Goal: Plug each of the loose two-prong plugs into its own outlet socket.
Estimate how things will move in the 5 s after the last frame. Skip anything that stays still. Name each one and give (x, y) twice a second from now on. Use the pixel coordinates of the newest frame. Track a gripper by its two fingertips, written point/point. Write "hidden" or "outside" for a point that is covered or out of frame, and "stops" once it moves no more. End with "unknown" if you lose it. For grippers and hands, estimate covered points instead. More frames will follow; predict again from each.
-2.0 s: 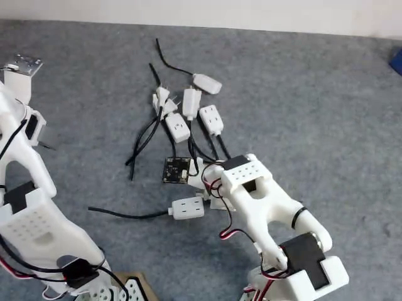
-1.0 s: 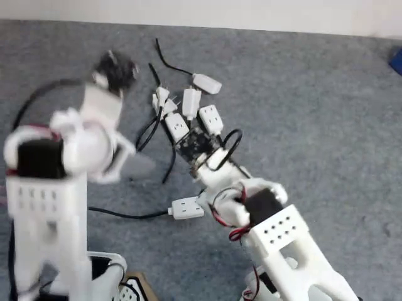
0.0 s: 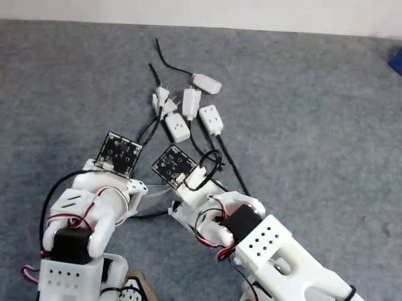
white two-prong plug with black cord: hidden hidden hidden hidden hidden hidden hidden hidden (172, 177) (164, 176) (174, 186)
left gripper: (171, 187)/(112, 168) (167, 181)/(108, 167) (167, 182)/(108, 167) (150, 165)/(88, 163) (137, 162)/(77, 164) (126, 157)/(67, 167) (126, 157)/(67, 167) (134, 168)/(76, 169) (142, 179)/(85, 171) (140, 185)/(91, 168) (149, 177)/(103, 161)
right gripper: (182, 201)/(187, 193) (183, 196)/(188, 188) (183, 196)/(188, 188) (189, 209)/(194, 201) (187, 201)/(192, 193) (185, 203)/(192, 196) (180, 206)/(188, 201) (178, 197)/(185, 191) (176, 188)/(182, 181) (168, 183)/(173, 175) (175, 193)/(181, 185)

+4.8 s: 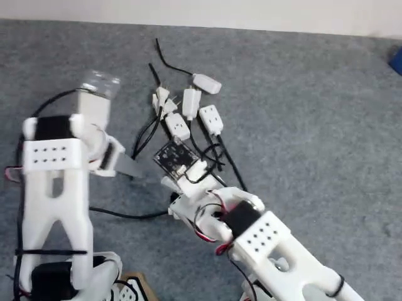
white two-prong plug with black cord: (171, 186) (177, 187) (170, 189) (168, 190) (197, 204) (209, 196) (204, 183) (203, 182) hidden hidden hidden
white outlet socket with black cord: (187, 208) (187, 208) (187, 208) (187, 208) (187, 208) (187, 208) (187, 208) (186, 209) (183, 211) (180, 213) (179, 214)
left gripper: (143, 176)/(90, 159) (160, 179)/(122, 164) (158, 187)/(122, 171) (150, 177)/(113, 165) (147, 165)/(100, 156) (148, 163)/(95, 154) (136, 158)/(85, 154) (119, 151)/(69, 155) (112, 152)/(63, 156) (106, 153)/(57, 157) (102, 154)/(52, 158)
right gripper: (174, 193)/(180, 184) (178, 194)/(183, 186) (175, 196)/(179, 187) (174, 197)/(179, 189) (201, 211)/(206, 203) (213, 204)/(219, 196) (208, 192)/(214, 185) (206, 191)/(212, 184) (201, 193)/(207, 187) (196, 196)/(202, 189) (197, 198)/(203, 191)

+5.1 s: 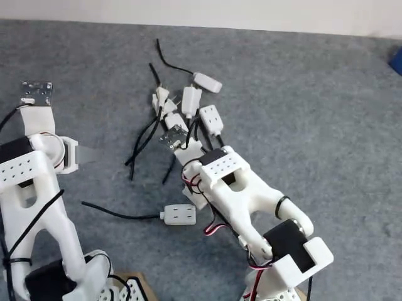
white two-prong plug with black cord: hidden hidden hidden (167, 178) (166, 181) (164, 184) (167, 186) (170, 191) (171, 194) hidden hidden
left gripper: (101, 154)/(51, 159) (102, 158)/(52, 161) (124, 157)/(67, 152) (146, 156)/(82, 144) (148, 164)/(90, 152) (150, 172)/(98, 160) (153, 179)/(104, 166) (155, 184)/(109, 170) (152, 180)/(104, 168) (145, 171)/(92, 163) (140, 169)/(87, 162)
right gripper: (197, 198)/(203, 191) (200, 198)/(206, 191) (185, 192)/(191, 184) (170, 186)/(175, 177) (169, 188)/(174, 180) (167, 191)/(173, 183) (169, 193)/(174, 184) (172, 197)/(177, 188) (174, 203)/(178, 194) (174, 210)/(177, 201) (170, 207)/(173, 198)

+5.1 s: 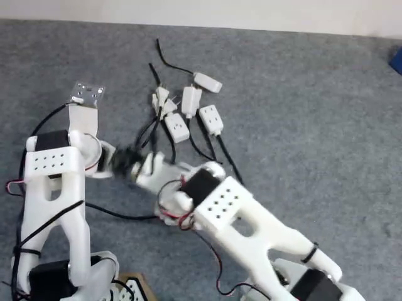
left gripper: (139, 170)/(87, 162) (151, 173)/(104, 164) (161, 179)/(110, 169) (156, 178)/(106, 171) (118, 153)/(69, 158) (63, 125)/(14, 147) (57, 125)/(8, 148) (58, 127)/(9, 149) stops
right gripper: (168, 205)/(172, 196) (165, 198)/(170, 189) (165, 194)/(170, 185) (168, 198)/(173, 189) (178, 203)/(181, 194) (175, 210)/(177, 202) (174, 211)/(174, 202) stops

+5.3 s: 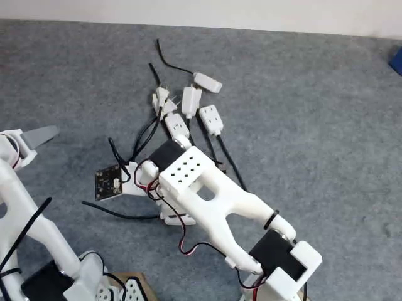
white two-prong plug with black cord: hidden hidden hidden hidden hidden hidden (186, 174) (205, 187) hidden hidden hidden
left gripper: (59, 130)/(9, 150) (59, 130)/(9, 150) (59, 130)/(9, 150) (59, 130)/(9, 150) (59, 130)/(9, 150) (79, 142)/(19, 149) (117, 147)/(50, 145) (155, 161)/(84, 149) (129, 154)/(62, 149) (104, 148)/(39, 149) (88, 150)/(25, 154)
right gripper: (176, 213)/(175, 204) (179, 214)/(177, 205) (181, 214)/(180, 206) (184, 215)/(182, 206) (182, 214)/(180, 205) (160, 176)/(165, 167) (188, 181)/(194, 173) (207, 194)/(213, 187) (210, 201)/(215, 193) (212, 207)/(218, 199) (208, 207)/(213, 199)

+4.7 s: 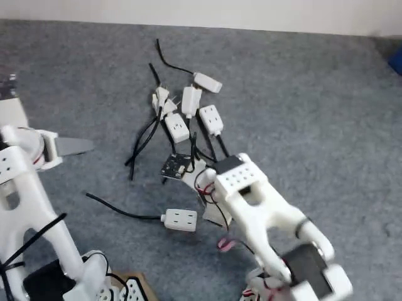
white two-prong plug with black cord: hidden hidden hidden hidden hidden hidden (180, 159) (171, 161) (163, 165) stops
left gripper: (94, 145)/(30, 149) (86, 152)/(23, 157) (82, 154)/(20, 159) (80, 155)/(18, 160) (80, 154)/(17, 159) (105, 153)/(39, 151) (148, 153)/(79, 143) (167, 152)/(102, 140) (169, 151)/(106, 138) (166, 153)/(106, 140) (161, 156)/(106, 142)
right gripper: (214, 209)/(219, 202) (206, 205)/(211, 198) (204, 204)/(209, 197) (205, 203)/(211, 195) (205, 201)/(211, 193) (194, 185)/(201, 178) (182, 167)/(188, 159) (173, 170)/(180, 161) (167, 175)/(173, 166) stops

